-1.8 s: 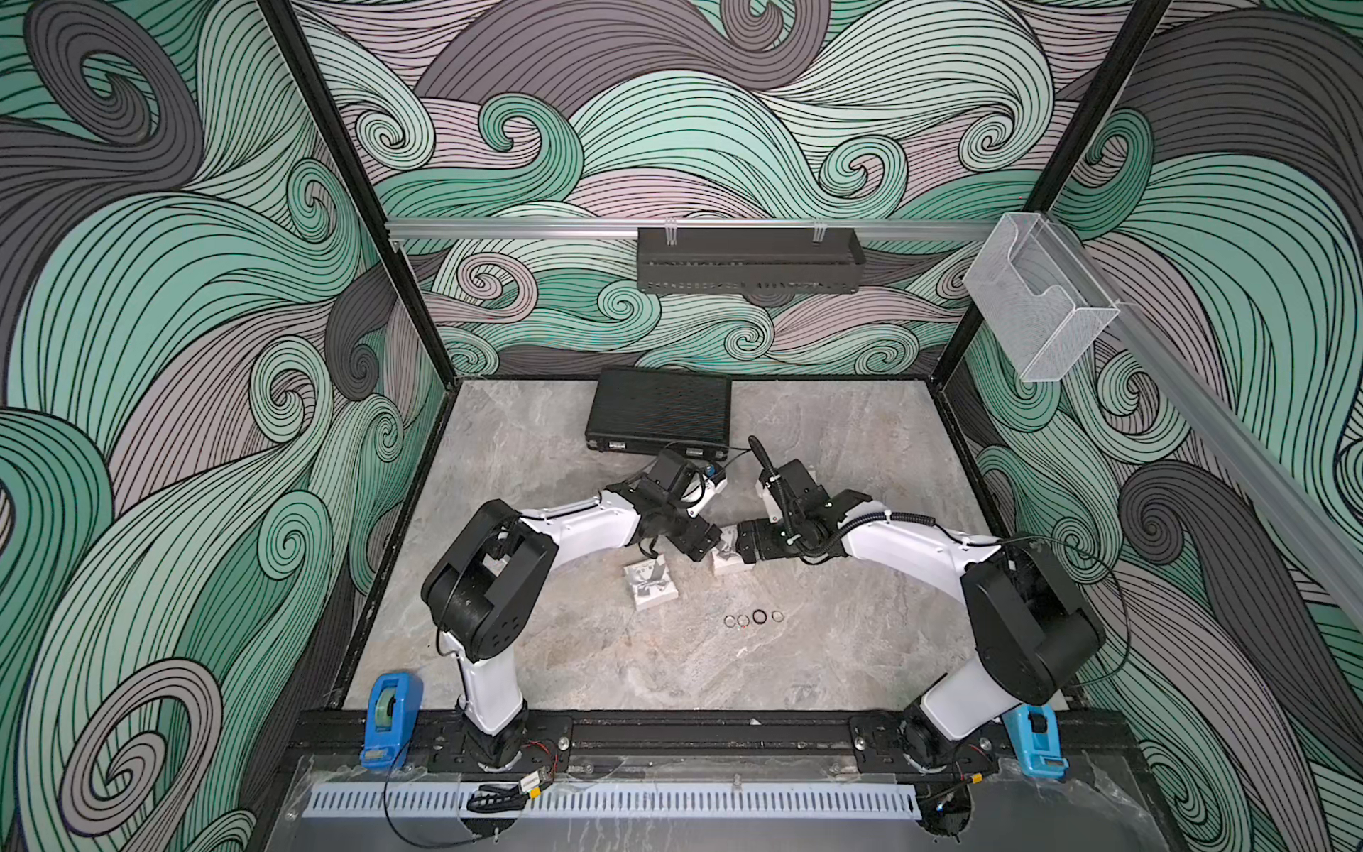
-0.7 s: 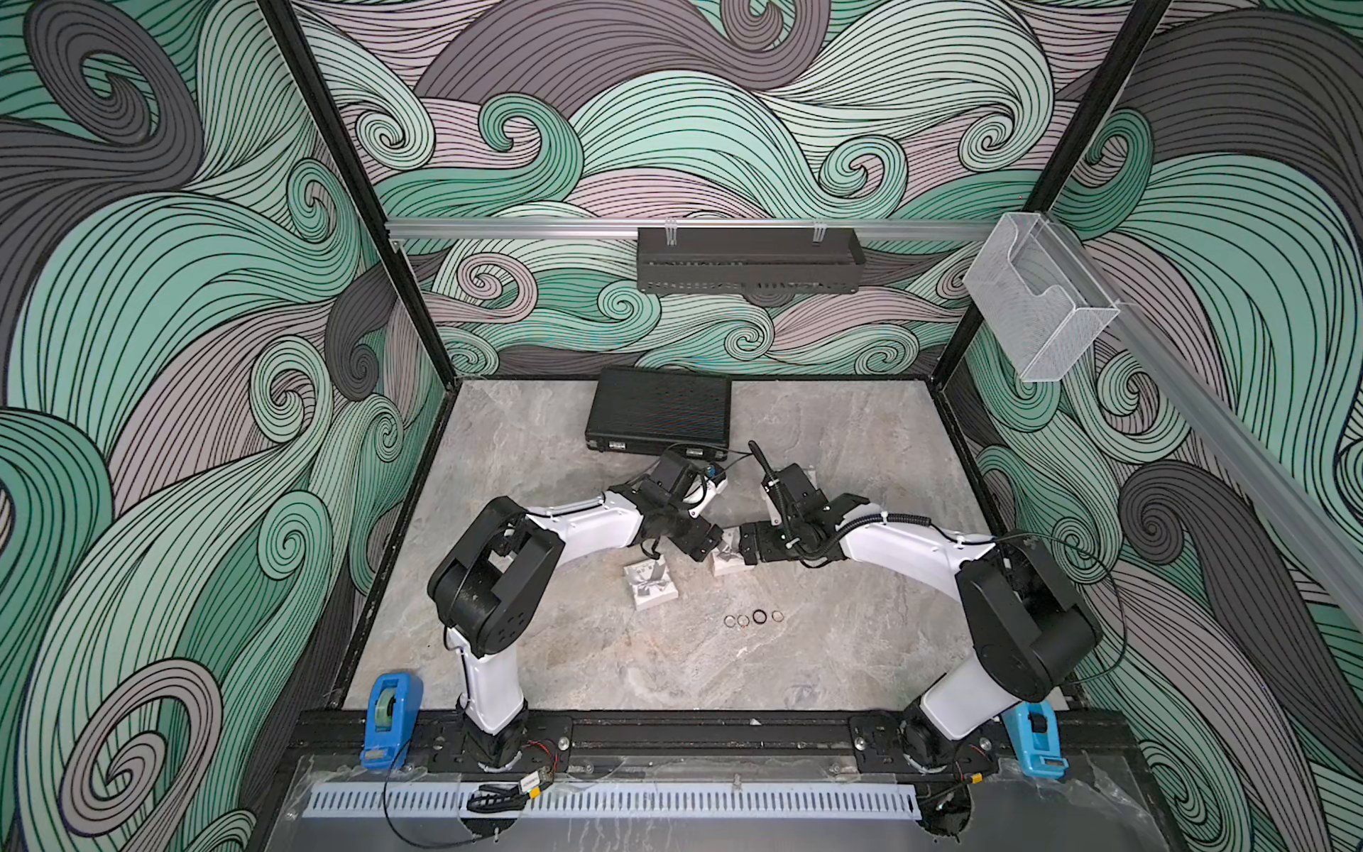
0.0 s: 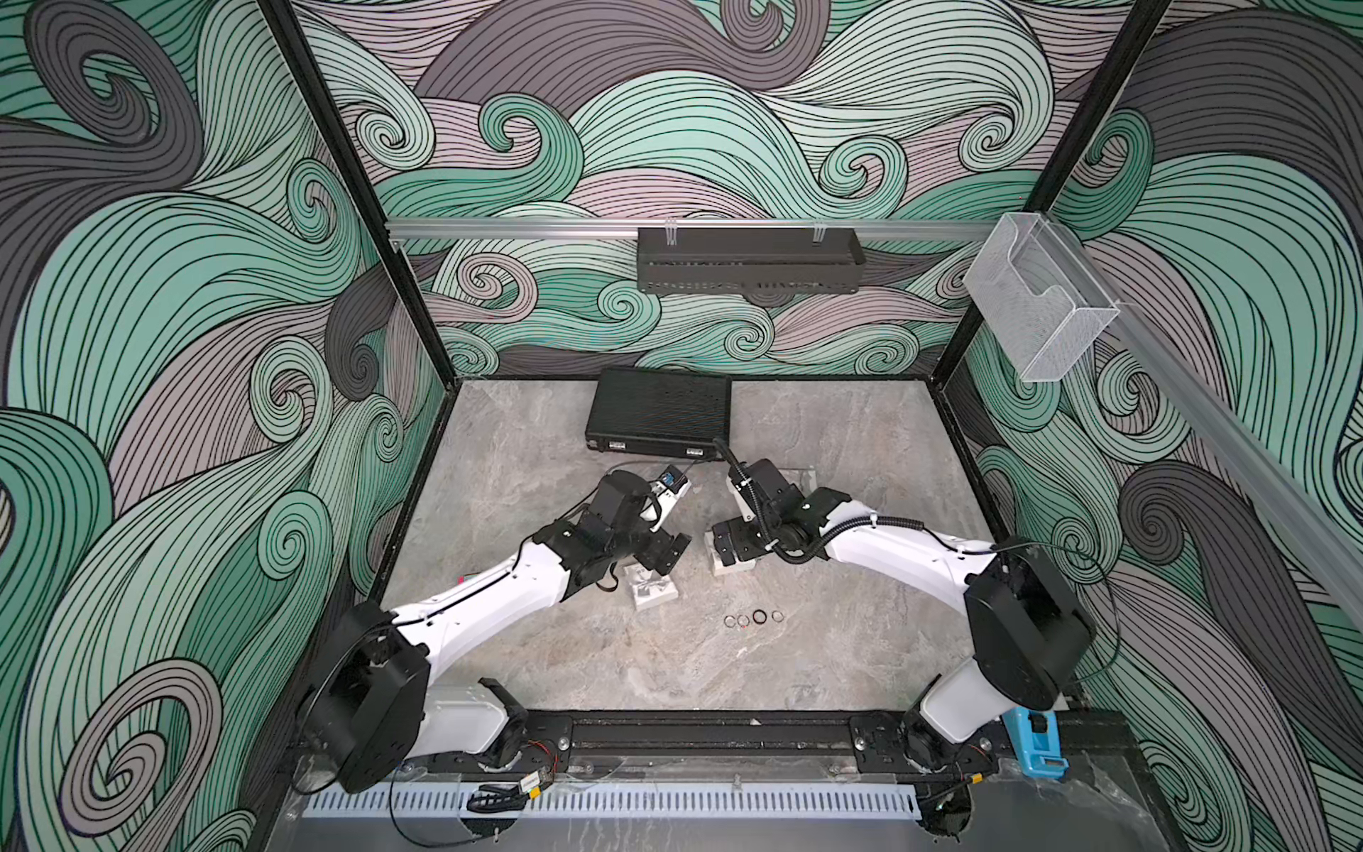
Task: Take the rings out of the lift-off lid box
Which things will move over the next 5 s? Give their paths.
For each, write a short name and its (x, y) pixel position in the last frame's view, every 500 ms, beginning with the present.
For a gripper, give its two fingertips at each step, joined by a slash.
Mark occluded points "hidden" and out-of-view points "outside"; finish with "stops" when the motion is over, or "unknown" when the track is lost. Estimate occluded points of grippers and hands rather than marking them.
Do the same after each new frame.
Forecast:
white gift box with bow: (730, 550) (730, 550) (733, 550) (733, 535) (750, 501) (752, 492) (752, 492) (752, 492) hidden (752, 492) (752, 492)
robot's left gripper: (651, 507)/(689, 540) (631, 528)/(671, 561) (628, 529)/(668, 561) (626, 527)/(667, 559) (626, 524)/(667, 557) (626, 524)/(667, 557) (625, 524)/(667, 557) (621, 517)/(664, 551) (595, 518)/(644, 552) (576, 531)/(625, 569) (579, 540)/(625, 582)
robot's right gripper: (717, 546)/(763, 531) (709, 553)/(755, 539) (710, 555)/(749, 547) (714, 537)/(752, 529) (731, 502)/(767, 500) (732, 492)/(767, 490) (733, 499)/(779, 496) (716, 483)/(765, 476) (680, 534)/(727, 516) (649, 568)/(695, 546) (627, 577)/(674, 557)

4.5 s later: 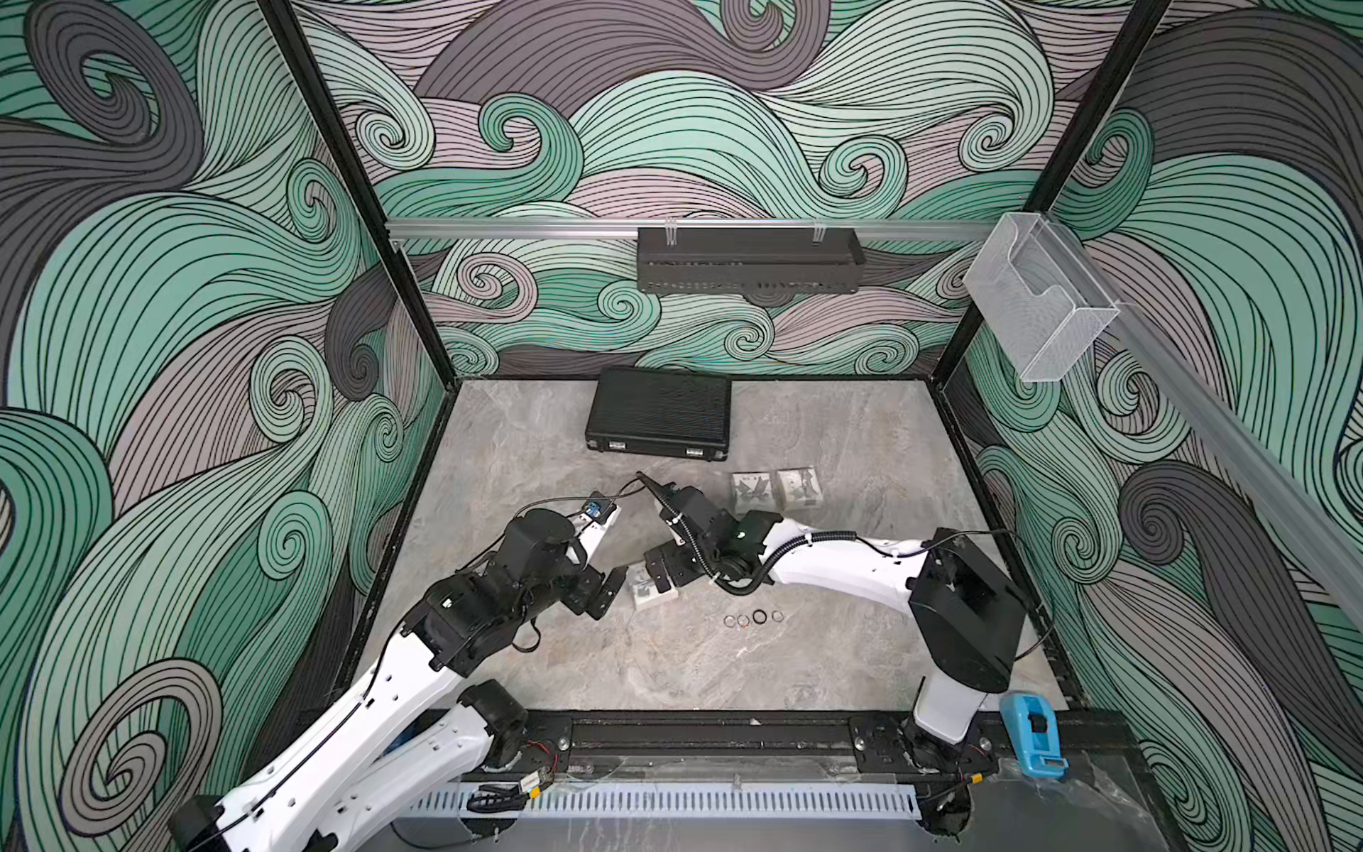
white box lid with bow: (650, 579) (650, 579) (650, 579) (660, 573) (701, 560) (747, 528) (743, 517) (733, 517) stops
white box base with grey lining: (652, 586) (652, 586) (652, 584) (660, 577) (701, 564) (745, 532) (739, 520) (728, 519) stops
robot's left gripper: (576, 531)/(625, 569) (579, 540)/(625, 582) (582, 544)/(627, 587) (582, 544)/(627, 587) (583, 544)/(628, 588) (612, 524)/(656, 563) (663, 511)/(697, 555) (691, 508)/(715, 561) (698, 508)/(722, 561) (701, 504)/(726, 552) (706, 504)/(727, 545)
robot's right gripper: (649, 568)/(695, 546) (627, 577)/(674, 557) (631, 585)/(673, 567) (652, 576)/(689, 561) (691, 564)/(726, 550) (727, 534)/(762, 528) (724, 520)/(748, 524) (713, 513)/(728, 524) stops

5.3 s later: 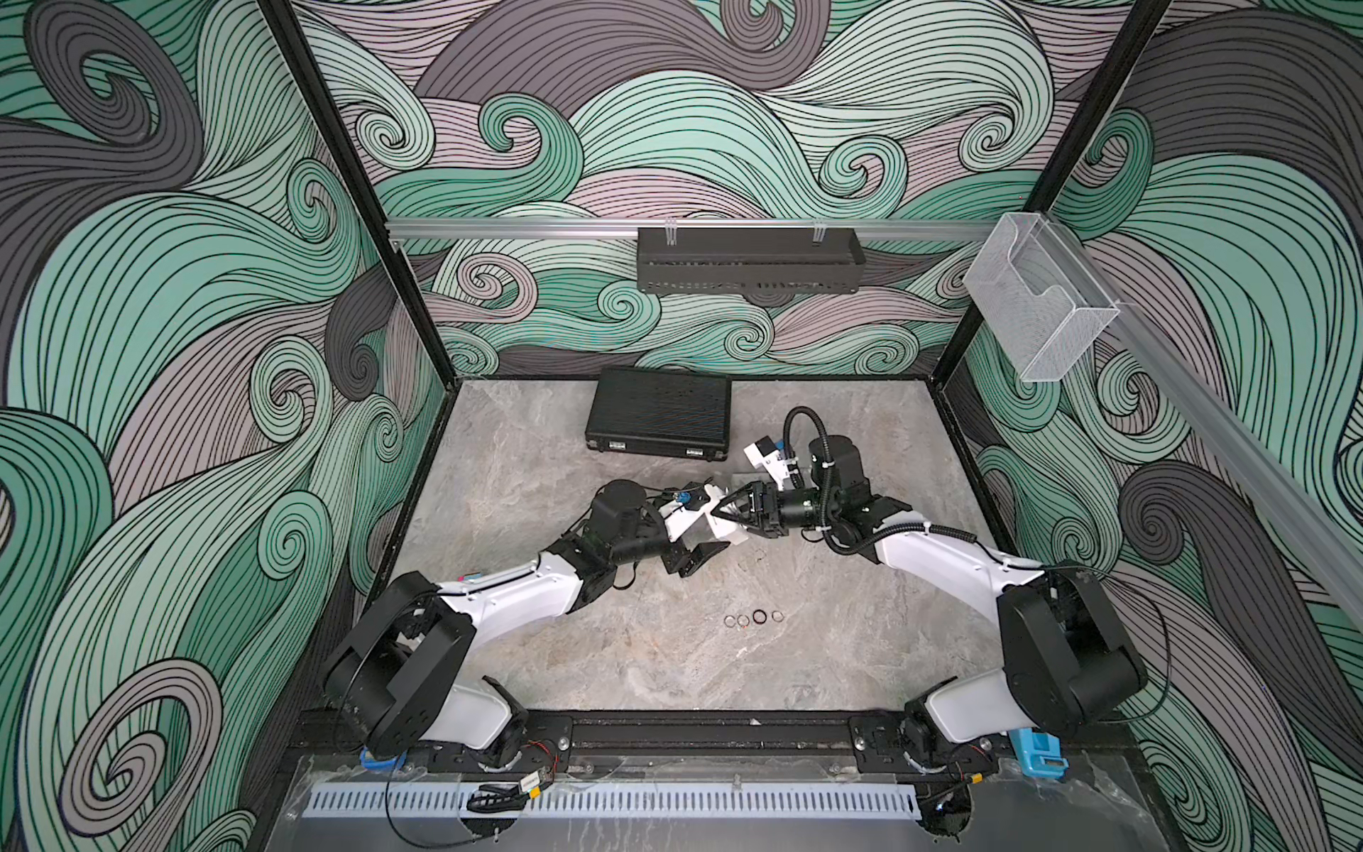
white box lid with bow: (728, 515) (728, 515) (730, 513) (743, 511) (783, 525) (810, 556) stops
robot's right gripper: (711, 512)/(722, 520) (710, 513)/(721, 521) (714, 512)/(725, 521) (727, 507)/(736, 516) (767, 522)/(788, 529) (787, 558)/(821, 560) (782, 568)/(823, 565) (780, 539)/(830, 534) (747, 518)/(771, 511) (720, 508)/(731, 506) (715, 506)/(716, 506)

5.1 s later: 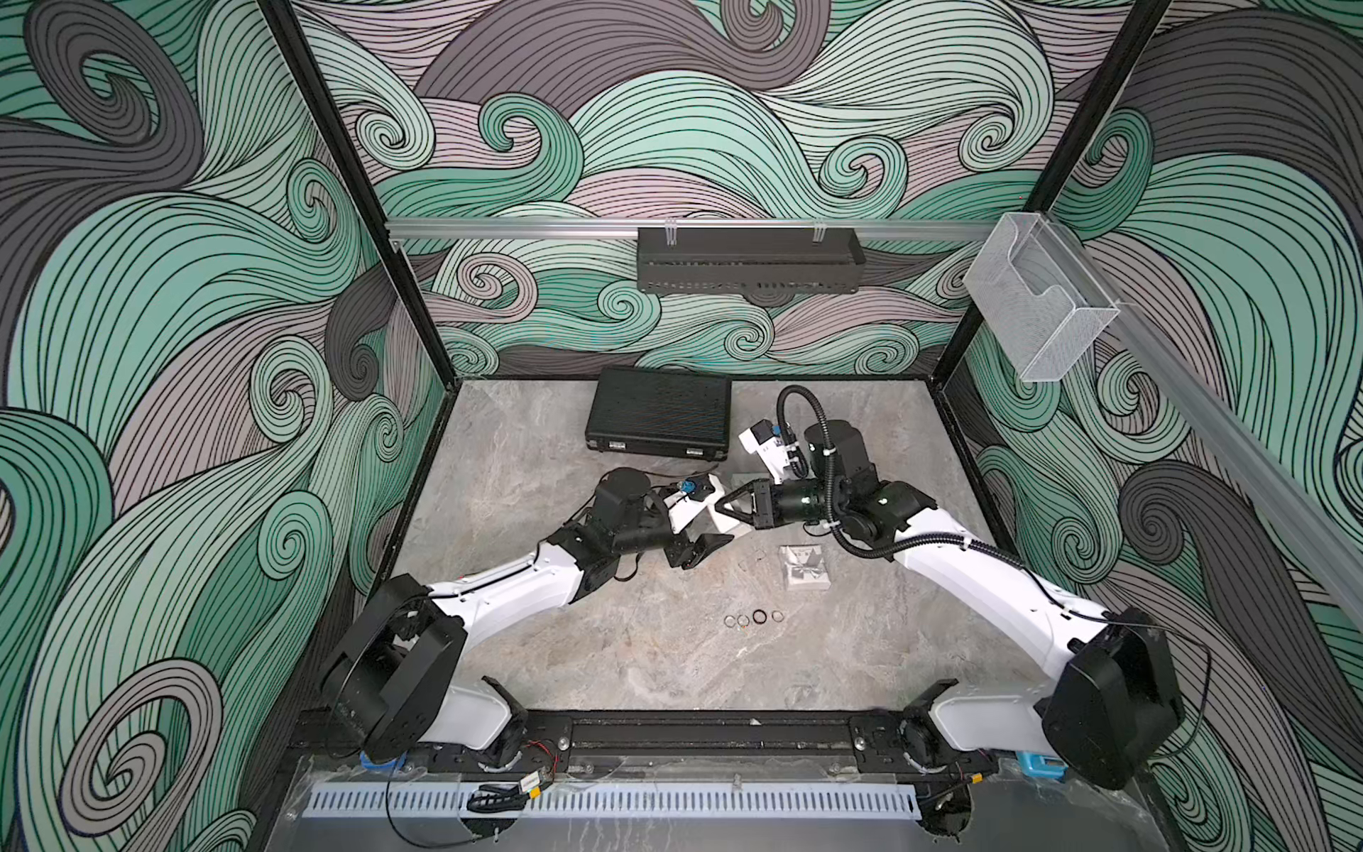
white box base with grey lining: (726, 509) (744, 524) (726, 558) (731, 554) (738, 551) stops
robot's left gripper: (714, 502)/(732, 538) (683, 509)/(711, 556) (659, 524)/(691, 569) (658, 526)/(690, 571) (662, 518)/(695, 562) (685, 502)/(721, 536) (694, 508)/(729, 539) stops
robot's right gripper: (716, 507)/(716, 507) (734, 526)/(735, 526) (728, 557)/(729, 556) (725, 550)/(726, 550) (720, 549)/(737, 545) (738, 537)/(786, 528) (744, 546)/(757, 543) stops

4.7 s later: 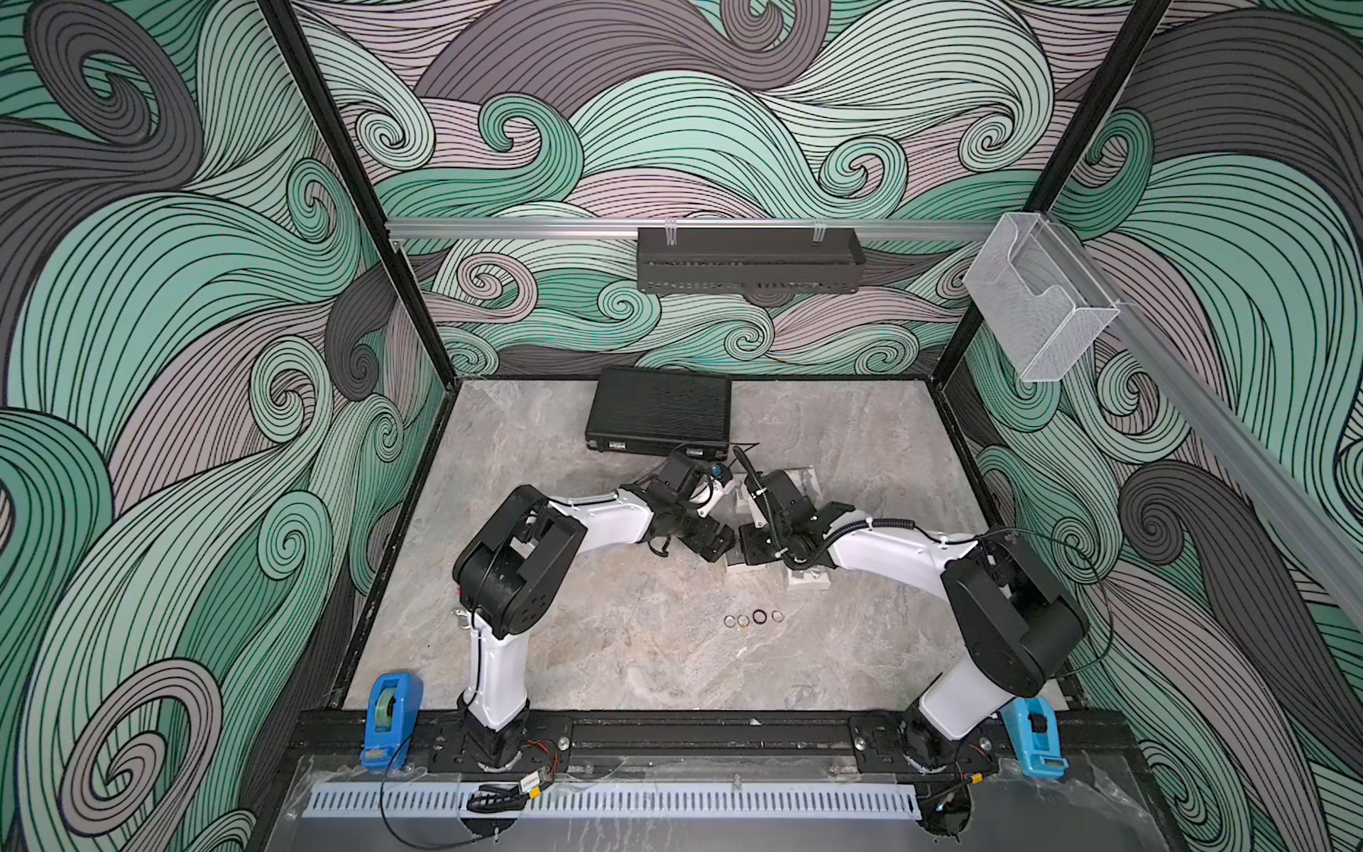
robot's right gripper: (743, 546)/(752, 544) (740, 545)/(750, 544) (741, 547)/(749, 545) (743, 545)/(746, 544) (741, 540)/(744, 540) (739, 538)/(741, 538) (738, 535)/(741, 535) (744, 540)/(746, 539) (746, 589)/(748, 588) (733, 588)/(736, 588) (733, 589)/(738, 589)

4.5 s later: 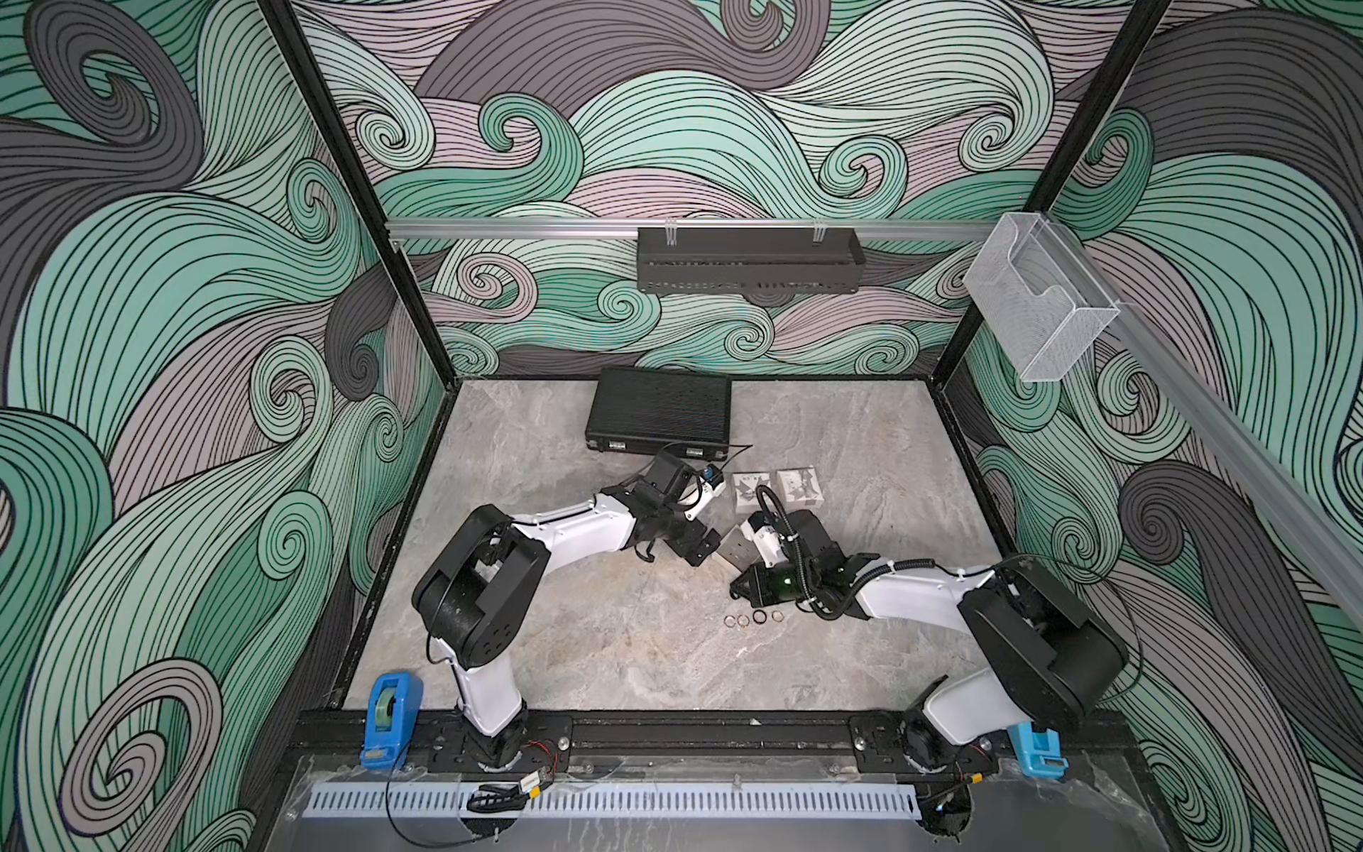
robot's right gripper: (733, 588)/(735, 588) (733, 591)/(739, 590) (741, 597)/(750, 596) (738, 572)/(767, 563) (733, 561)/(771, 547) (732, 549)/(753, 543) (734, 548)/(742, 546) (728, 547)/(734, 546) stops

